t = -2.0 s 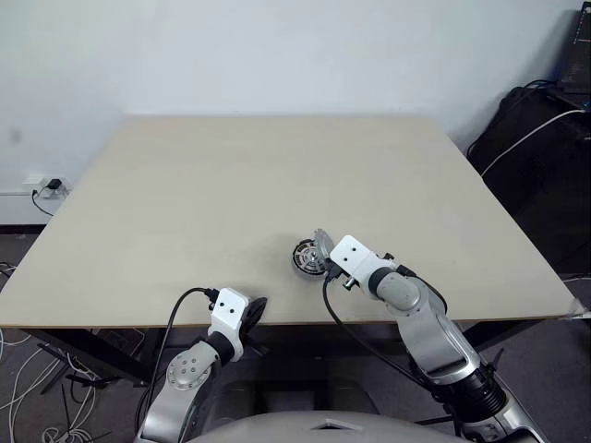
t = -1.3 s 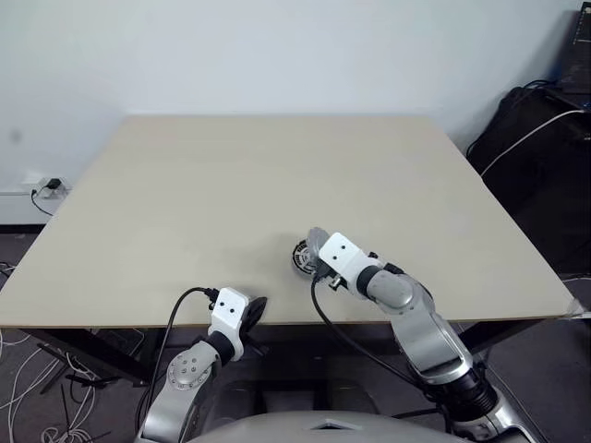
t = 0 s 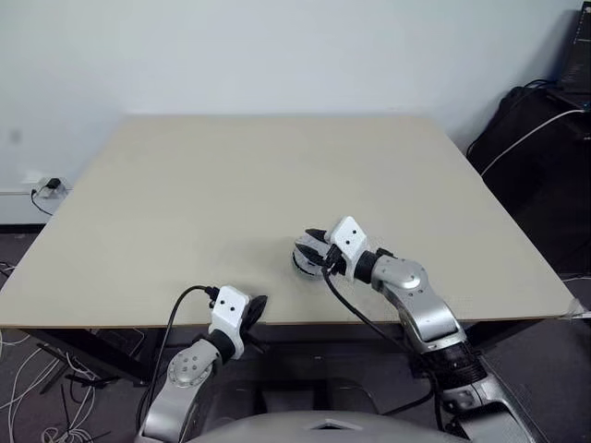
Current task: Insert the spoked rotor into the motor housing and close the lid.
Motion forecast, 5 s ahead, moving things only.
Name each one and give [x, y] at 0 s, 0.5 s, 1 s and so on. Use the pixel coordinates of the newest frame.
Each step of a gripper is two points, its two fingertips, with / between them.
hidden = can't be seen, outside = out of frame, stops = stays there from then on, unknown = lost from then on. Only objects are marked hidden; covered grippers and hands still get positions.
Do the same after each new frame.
left gripper: [263, 295]/[268, 297] [261, 293]/[264, 294] [258, 292]/[262, 293] [257, 293]/[261, 293] [258, 293]/[262, 293] [260, 292]/[264, 293] [260, 293]/[263, 294] [260, 293]/[264, 293] [260, 255]/[264, 256] [280, 235]/[284, 238] [296, 247]/[298, 249]
right gripper: [295, 243]/[305, 231] [295, 257]/[310, 233] [297, 262]/[314, 235] [302, 263]/[315, 241] [301, 265]/[315, 243] [301, 262]/[316, 241] [299, 260]/[314, 239] stops

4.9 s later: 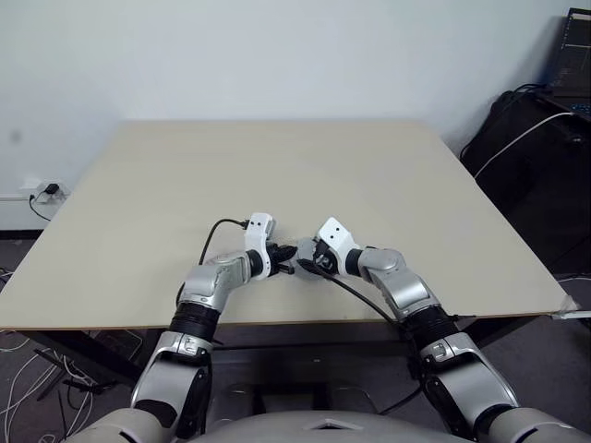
right gripper: [296, 260]/[312, 239] [298, 260]/[313, 239] [305, 263]/[323, 239] [323, 260]/[347, 247] [325, 262]/[340, 261] [321, 248]/[334, 262] [313, 253]/[328, 265] [315, 253]/[327, 268] [308, 254]/[323, 271] [313, 257]/[321, 269] [313, 259]/[320, 269]

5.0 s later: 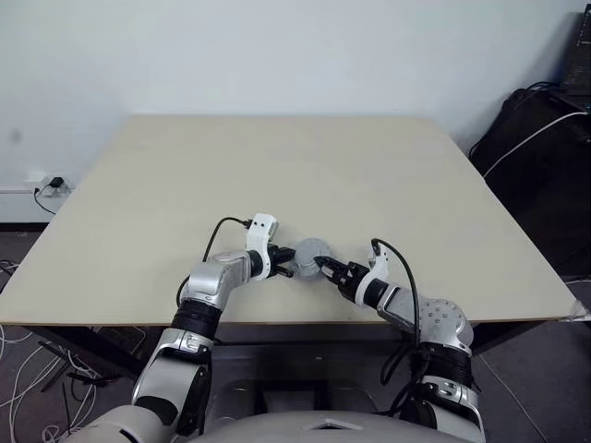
gray round lid: [314, 256] [307, 258] [311, 255] [308, 246] [284, 223] [279, 223] [271, 232] [267, 246] [268, 254] [266, 254] [252, 258]
gray motor housing: [314, 259] [307, 261] [311, 258] [308, 251] [284, 229] [280, 228] [271, 238] [267, 252] [268, 259] [266, 259] [252, 261]
left gripper: [293, 249]/[295, 252] [246, 217]/[249, 219] [235, 254]/[238, 253] [248, 258]/[252, 258] [260, 260]/[262, 259] [253, 249]/[254, 261] [254, 247]/[254, 263] [255, 247]/[256, 265] [259, 249]/[259, 266] [257, 249]/[257, 265] [243, 251]/[244, 267]
right gripper: [313, 258]/[320, 269] [310, 263]/[317, 274] [317, 258]/[322, 270] [314, 248]/[319, 265] [296, 226]/[301, 244] [293, 225]/[296, 244] [286, 235]/[290, 254] [282, 248]/[287, 267] [283, 253]/[289, 271] [285, 252]/[292, 271] [288, 257]/[298, 271]

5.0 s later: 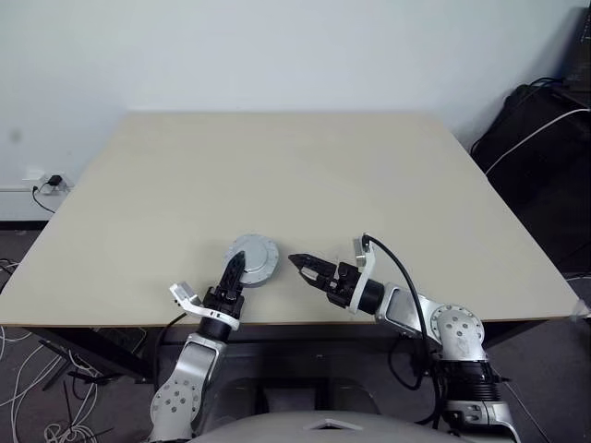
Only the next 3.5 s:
gray round lid: [252, 258] [213, 220] [212, 205] [218, 216] [215, 227] stops
gray motor housing: [252, 261] [213, 224] [212, 210] [218, 220] [215, 231] stops
left gripper: [243, 251]/[244, 267] [204, 216]/[206, 231] [204, 200]/[206, 215] [209, 203]/[210, 227] [192, 246]/[222, 253] [173, 278]/[215, 272] [178, 273]/[219, 268] [184, 269]/[225, 265]
right gripper: [288, 257]/[298, 271] [296, 260]/[320, 257] [297, 262]/[324, 254] [299, 263]/[326, 255] [306, 264]/[335, 257] [345, 263]/[381, 262] [357, 262]/[395, 262] [355, 263]/[392, 263]

